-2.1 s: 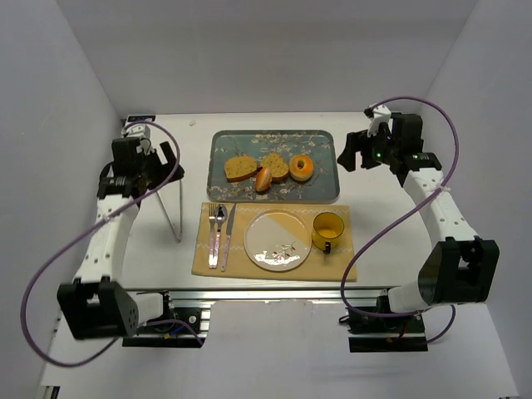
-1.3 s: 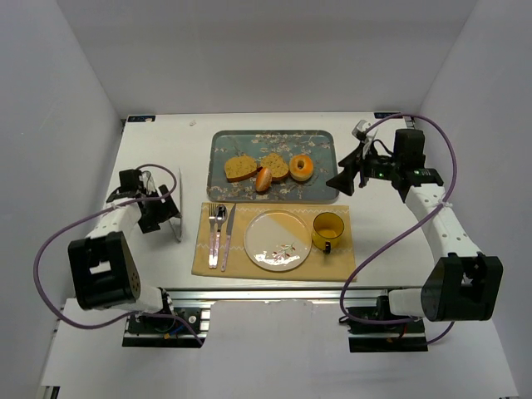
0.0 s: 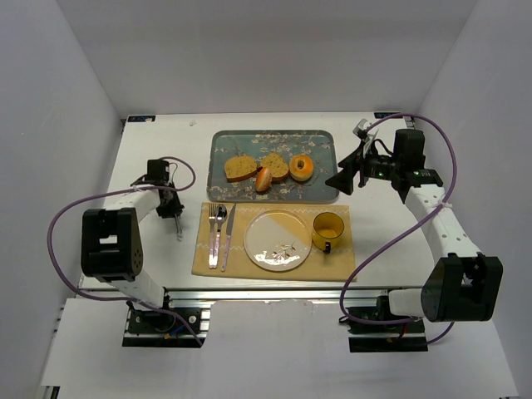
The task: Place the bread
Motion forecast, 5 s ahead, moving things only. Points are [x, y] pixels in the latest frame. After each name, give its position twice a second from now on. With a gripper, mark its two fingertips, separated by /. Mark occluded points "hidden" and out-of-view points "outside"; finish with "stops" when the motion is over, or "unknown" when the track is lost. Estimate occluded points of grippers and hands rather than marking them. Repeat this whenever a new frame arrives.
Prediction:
metal tongs: [175, 204] [199, 171] [215, 173] [209, 172] [209, 175] [212, 179] [209, 168] [229, 199] [239, 223] [239, 231] [237, 214]
large bread slice: [240, 168] [240, 168] [240, 168] [240, 168] [240, 168] [241, 165] [243, 145] [273, 183] [285, 217] [282, 229] [281, 229]
robot's left gripper: [174, 215]/[178, 213] [193, 188]/[203, 183] [207, 185]/[217, 181] [201, 182]/[211, 178] [203, 187]/[213, 183] [208, 193]/[213, 191] [204, 177]/[209, 175] [220, 210]/[225, 210] [230, 233]/[235, 234] [228, 240]/[235, 241] [225, 223]/[234, 224]

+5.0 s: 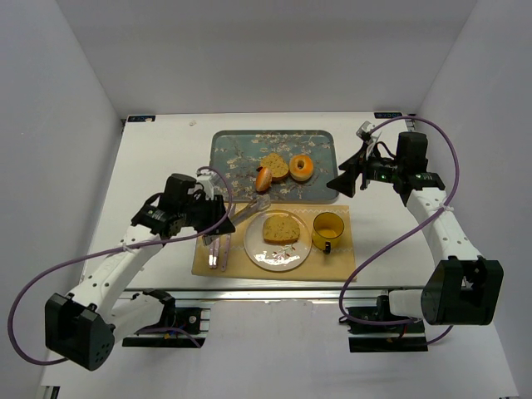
metal tongs: [238, 219] [235, 192] [237, 188] [239, 185] [242, 187] [240, 187] [235, 194] [230, 224] [229, 232] stops
oval bread roll: [263, 180] [263, 180] [263, 180] [263, 180] [263, 180] [262, 177] [258, 179] [254, 216] [256, 225] stops
robot's left gripper: [225, 227]/[235, 228] [221, 194]/[232, 196] [223, 193]/[235, 196] [226, 192]/[237, 195] [228, 198]/[240, 202] [229, 196]/[237, 199] [220, 211]/[229, 211] [220, 234]/[228, 234] [219, 242]/[227, 242] [215, 245]/[227, 245] [213, 243]/[226, 243]

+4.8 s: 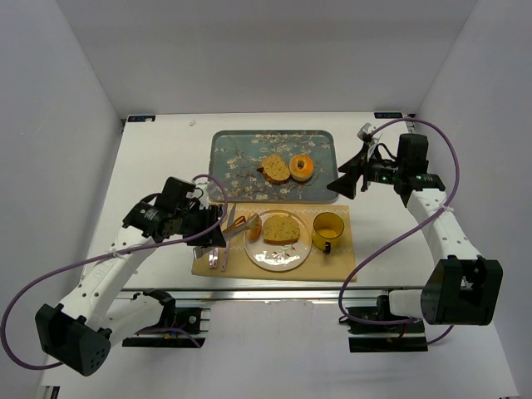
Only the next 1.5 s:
metal tongs: [227, 234] [226, 227] [205, 208] [177, 188]
robot's left gripper: [214, 244]/[226, 244] [212, 242]/[225, 242] [207, 221]/[217, 222] [167, 197]/[177, 195]

